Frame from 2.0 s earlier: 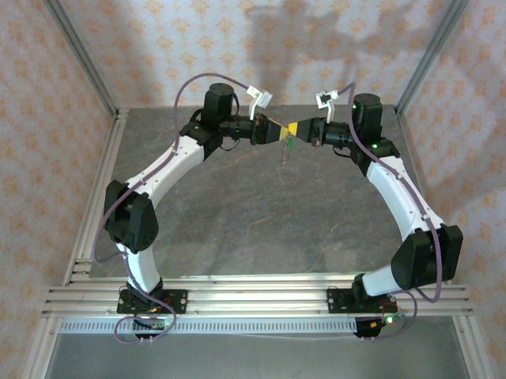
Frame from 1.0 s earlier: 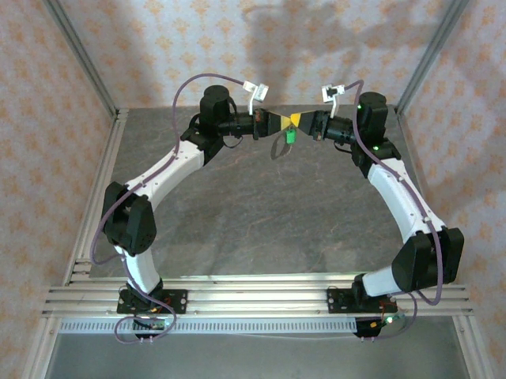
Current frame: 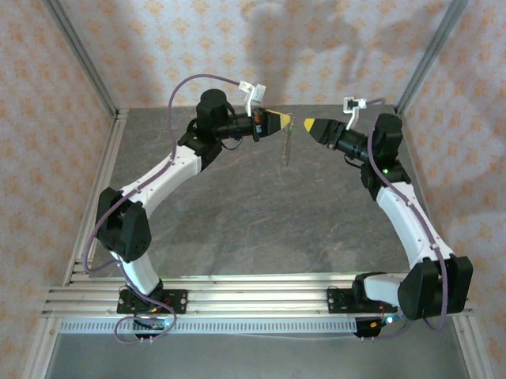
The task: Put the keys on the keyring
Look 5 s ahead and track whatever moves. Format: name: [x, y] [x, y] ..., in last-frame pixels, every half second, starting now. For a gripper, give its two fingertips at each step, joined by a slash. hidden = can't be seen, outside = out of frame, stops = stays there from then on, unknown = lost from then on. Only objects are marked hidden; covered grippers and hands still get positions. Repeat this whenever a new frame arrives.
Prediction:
metal keyring holder plate: [288, 144] [286, 141] [284, 142] [283, 142] [281, 136] [281, 131] [284, 131] [286, 131] [284, 132] [284, 134] [285, 137]
robot's left gripper: [288, 117]/[288, 117] [288, 117]/[288, 117] [288, 117]/[288, 117] [284, 115]/[284, 115] [284, 110]/[284, 110] [284, 109]/[284, 109] [286, 106]/[286, 106] [286, 103]/[286, 103] [286, 103]/[286, 103] [287, 103]/[287, 103] [282, 102]/[285, 104]
robot's right gripper: [306, 122]/[311, 122] [299, 139]/[307, 140] [293, 134]/[302, 135] [316, 107]/[320, 112] [298, 110]/[298, 112] [292, 124]/[292, 126] [305, 94]/[305, 98] [293, 93]/[292, 95] [290, 95]/[290, 97] [290, 100]/[290, 100] [293, 104]/[293, 104]

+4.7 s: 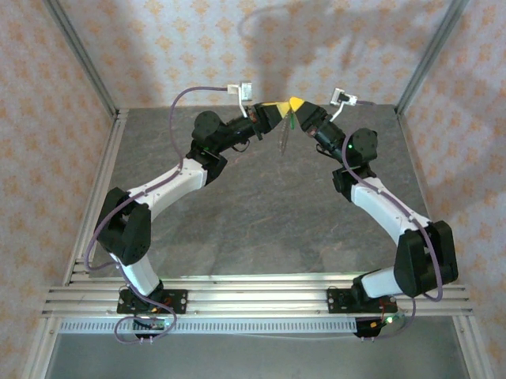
key with green tag: [293, 119] [290, 126] [288, 130] [288, 128] [291, 122] stops
robot's left gripper: [287, 104]/[287, 104] [269, 95]/[274, 97] [274, 103]/[279, 107] [275, 107]/[280, 109] [274, 103]/[278, 105] [281, 108]/[285, 109] [280, 104]/[284, 105] [284, 105]/[284, 105] [284, 106]/[284, 106] [285, 107]/[285, 107] [286, 109]/[286, 109]
robot's right gripper: [292, 100]/[292, 100] [291, 103]/[291, 103] [287, 113]/[287, 113] [290, 114]/[290, 114] [295, 100]/[295, 100] [288, 103]/[288, 103] [287, 105]/[287, 105] [288, 105]/[288, 105] [288, 106]/[288, 106] [290, 104]/[291, 106] [295, 103]/[296, 105]

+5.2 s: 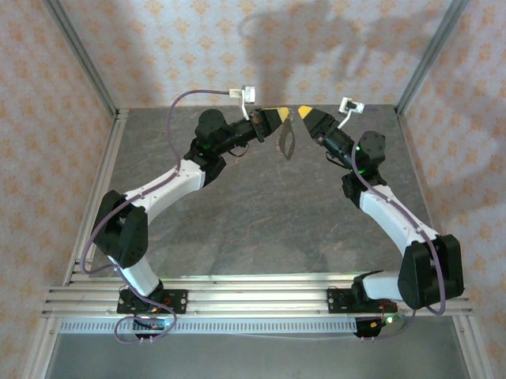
metal keyring holder plate: [286, 139] [289, 141] [285, 144] [289, 143] [294, 145] [294, 145] [294, 145] [287, 144] [285, 144] [290, 142] [289, 148]
key with green tag: [290, 123] [292, 125] [292, 129] [293, 126] [294, 129] [294, 129] [294, 130] stops
robot's left gripper: [286, 110]/[286, 110] [287, 111]/[287, 111] [288, 112]/[288, 112] [289, 114]/[289, 114] [290, 116]/[290, 116] [290, 116]/[290, 116] [290, 116]/[290, 116] [291, 114]/[291, 115] [291, 114]/[292, 115] stops
robot's right gripper: [301, 108]/[302, 110] [301, 129]/[305, 131] [292, 139]/[298, 140] [308, 123]/[313, 125] [302, 114]/[303, 116] [298, 115]/[299, 117] stops

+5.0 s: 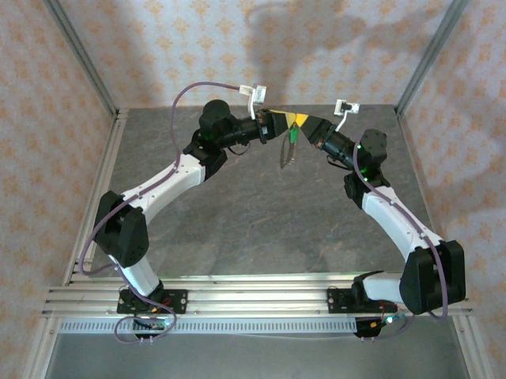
metal keyring holder plate: [289, 148] [288, 146] [293, 151] [291, 151] [285, 150] [286, 149] [291, 150] [293, 158] [293, 159] [290, 155] [290, 156]
key with green tag: [294, 133] [295, 134] [298, 138] [299, 137] [299, 135] [302, 136] [304, 138] [305, 141] [305, 139] [303, 134] [303, 134]
robot's left gripper: [294, 116]/[295, 116] [295, 117]/[295, 117] [298, 120]/[298, 120] [298, 121]/[298, 121] [298, 122]/[298, 122] [298, 122]/[298, 122] [297, 124]/[297, 124] [296, 130]/[296, 130] stops
robot's right gripper: [296, 117]/[296, 117] [299, 118]/[300, 118] [311, 138]/[318, 141] [299, 150]/[309, 151] [290, 140]/[300, 140] [295, 143]/[298, 143] [298, 146]/[298, 146] [302, 149]/[302, 149] [303, 146]/[303, 146] [298, 142]/[298, 142] [302, 142]/[302, 142]

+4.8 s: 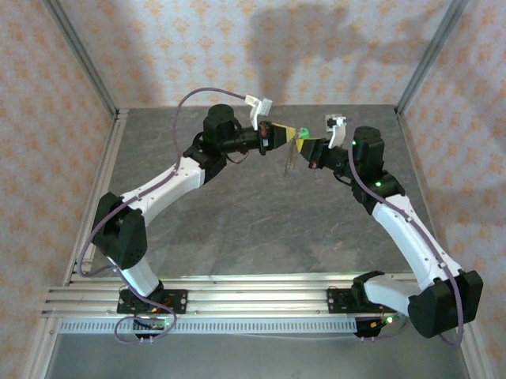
metal keyring holder plate: [290, 156] [289, 156] [289, 156] [292, 151] [291, 149] [290, 147] [292, 158] [291, 176] [290, 183] stops
key with green tag: [304, 134] [302, 135] [302, 135] [306, 130] [305, 124] [295, 128] [291, 160] [290, 193] [282, 205] [277, 207] [277, 207]
robot's left gripper: [293, 130]/[293, 130] [295, 131]/[295, 131] [293, 130]/[293, 130] [291, 128]/[294, 130] [259, 111]/[267, 113] [246, 117]/[255, 117] [243, 120]/[253, 120] [242, 123]/[252, 123] [241, 125]/[253, 124] [202, 131]/[229, 130] [128, 180]/[157, 170]
robot's right gripper: [300, 141]/[300, 141] [301, 143]/[301, 143] [299, 141]/[299, 141] [301, 138]/[301, 138] [302, 135]/[302, 135] [290, 132]/[290, 132] [287, 173]/[287, 173] [290, 192]/[291, 192] [276, 200]/[293, 204] [310, 158]/[336, 167] [357, 162]/[386, 174]

